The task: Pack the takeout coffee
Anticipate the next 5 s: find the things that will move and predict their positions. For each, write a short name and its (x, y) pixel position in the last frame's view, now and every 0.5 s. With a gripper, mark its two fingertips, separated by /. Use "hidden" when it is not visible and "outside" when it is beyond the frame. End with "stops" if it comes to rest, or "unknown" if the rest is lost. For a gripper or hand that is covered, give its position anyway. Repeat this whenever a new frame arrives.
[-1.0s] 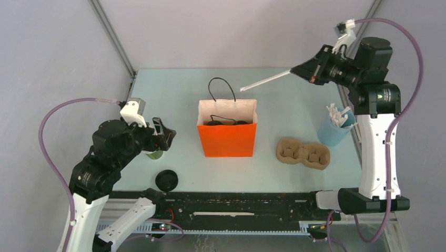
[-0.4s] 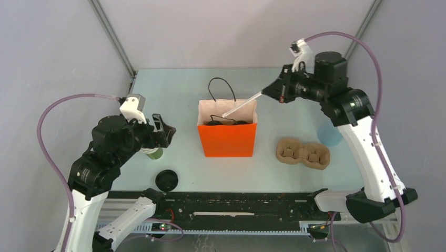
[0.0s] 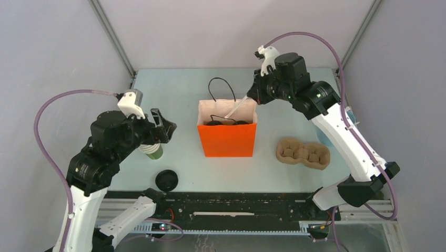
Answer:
white wrapped straw: (344, 129) (344, 129) (344, 129) (344, 129) (344, 129) (344, 129) (344, 129) (344, 129) (346, 124) (349, 115) (314, 80)
robot's left gripper: (156, 124)/(176, 124) (153, 126)/(172, 124) (153, 126)/(172, 125) (154, 126)/(174, 126) (155, 127)/(176, 129) (158, 130)/(179, 131) stops
robot's right gripper: (249, 93)/(249, 93) (246, 91)/(246, 91) (226, 88)/(237, 81) (309, 82)/(325, 85) (361, 115)/(369, 124) (356, 116)/(361, 123) (354, 120)/(359, 127) (356, 123)/(357, 124) (362, 122)/(362, 122) (373, 115)/(373, 115) (370, 94)/(370, 94)

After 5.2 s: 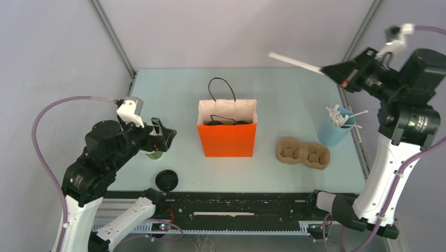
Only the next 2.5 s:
white wrapped straw: (298, 63) (244, 99) (236, 106) (230, 112) (233, 118) (233, 118)
robot's left gripper: (155, 127)/(176, 130) (152, 123)/(174, 124) (149, 122)/(169, 120) (149, 126)/(167, 122) (154, 128)/(170, 123) (145, 109)/(162, 105)
robot's right gripper: (324, 68)/(324, 68) (271, 93)/(271, 93) (256, 98)/(256, 98) (240, 95)/(245, 95) (254, 93)/(263, 93) (301, 107)/(316, 104)

